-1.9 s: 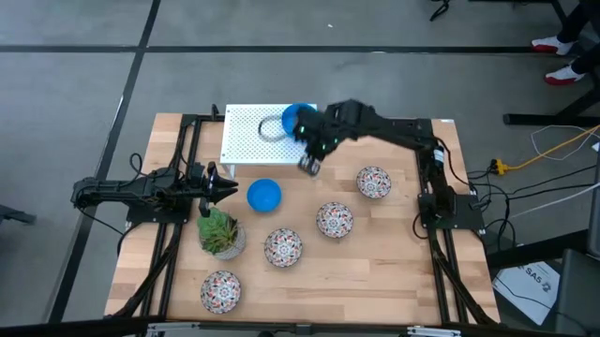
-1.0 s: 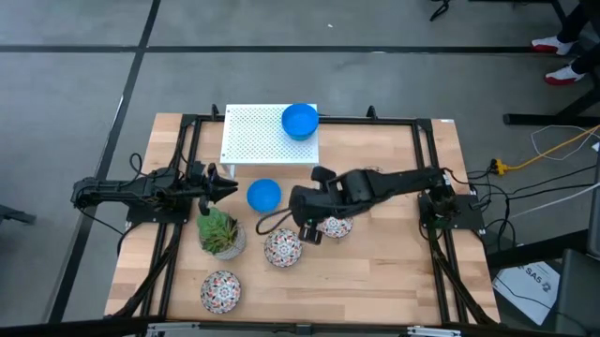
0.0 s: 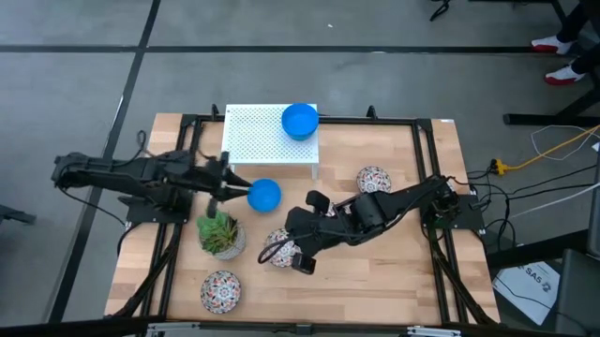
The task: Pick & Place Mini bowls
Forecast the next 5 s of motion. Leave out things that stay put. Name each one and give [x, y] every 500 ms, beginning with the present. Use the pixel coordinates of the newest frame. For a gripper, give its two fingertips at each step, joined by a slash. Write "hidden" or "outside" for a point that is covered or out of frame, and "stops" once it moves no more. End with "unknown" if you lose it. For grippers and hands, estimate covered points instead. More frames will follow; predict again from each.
blue bowl: [264, 195] [264, 195] [264, 195] [265, 195] [267, 195] [271, 194] [278, 186] [284, 169] [290, 145] [295, 119] [298, 110]
robot's left gripper: [253, 186]/[252, 192] [269, 200]/[269, 206] [273, 208]/[273, 214] [271, 207]/[271, 213] [270, 210]/[270, 212] [271, 211]/[271, 212] [278, 202]/[278, 202] [284, 191]/[284, 191] [288, 162]/[288, 162] [296, 135]/[296, 135] [300, 126]/[300, 126]
robot's right gripper: [288, 235]/[289, 232] [304, 237]/[305, 234] [317, 232]/[318, 230] [319, 231]/[320, 228] [322, 227]/[323, 225] [326, 225]/[327, 223] [339, 217]/[340, 216] [339, 214]/[339, 213] [327, 198]/[329, 195] [326, 192]/[328, 188] [327, 181]/[329, 178]

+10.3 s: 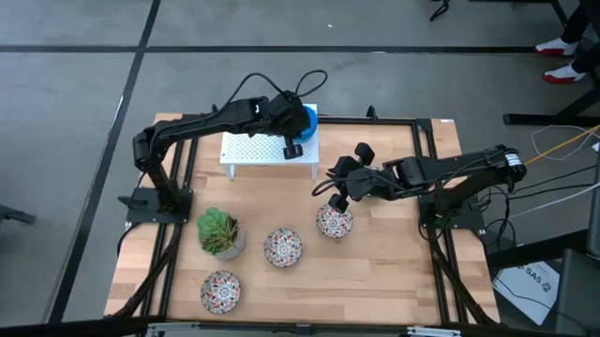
robot's left gripper: [304, 129]/[304, 129] [301, 124]/[301, 124] [291, 110]/[291, 110] [292, 124]/[292, 124] [292, 138]/[292, 139] [290, 153]/[290, 153] [290, 153]/[290, 153] [289, 154]/[289, 154] [285, 178]/[285, 178] [248, 233]/[248, 233] [219, 272]/[219, 272]
robot's right gripper: [327, 173]/[329, 170] [327, 174]/[328, 171] [328, 177]/[329, 174] [344, 186]/[345, 183] [348, 211]/[348, 208] [367, 206]/[366, 203] [376, 204]/[375, 202] [376, 199]/[376, 196] stops

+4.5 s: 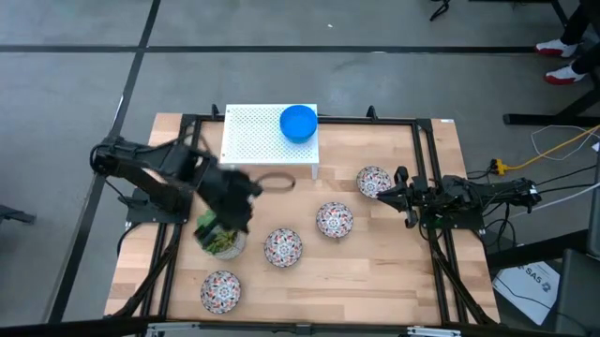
robot's left gripper: [248, 233]/[248, 233] [219, 272]/[219, 272] [197, 286]/[197, 286] [196, 286]/[195, 287] [207, 294]/[207, 294] [218, 303]/[216, 309] [225, 304]/[222, 314] [225, 310]/[223, 320] [227, 307]/[225, 317] [228, 304]/[228, 312] [231, 308]/[231, 309]

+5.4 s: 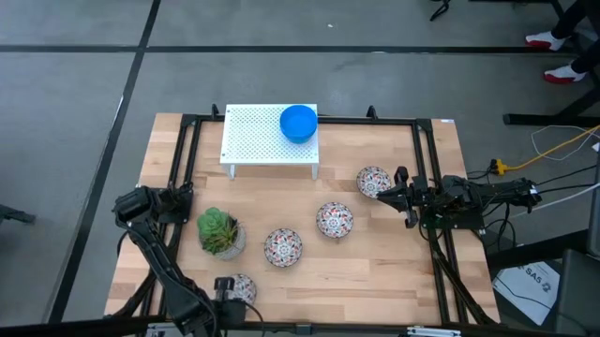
patterned bowl: [237, 293] [248, 301] [262, 297] [282, 277] [292, 243] [286, 213] [277, 165] [263, 132] [247, 115] [248, 118] [252, 124]
robot's left gripper: [235, 316]/[235, 316] [244, 321]/[244, 321] [258, 316]/[258, 316] [277, 299]/[277, 299] [285, 261]/[285, 261] [280, 233]/[280, 233] [278, 181]/[278, 181] [270, 145]/[270, 146] [256, 130]/[256, 130] stops

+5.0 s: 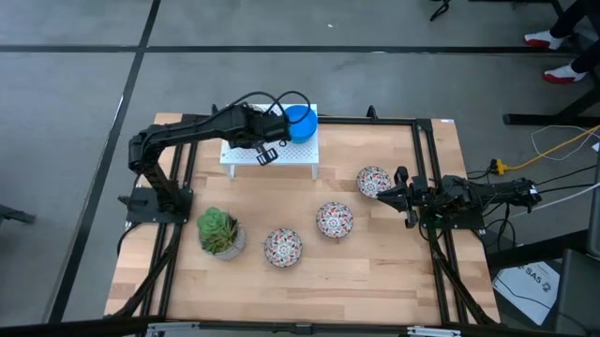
robot's left gripper: [258, 132]/[258, 132] [260, 137]/[260, 137] [262, 130]/[266, 136] [271, 147]/[274, 155] [280, 184]/[281, 191] [281, 239]/[279, 246] [286, 270]/[283, 276] [285, 275]/[282, 281] [280, 262]/[277, 267] [280, 262]/[279, 264] [281, 264]/[281, 264]

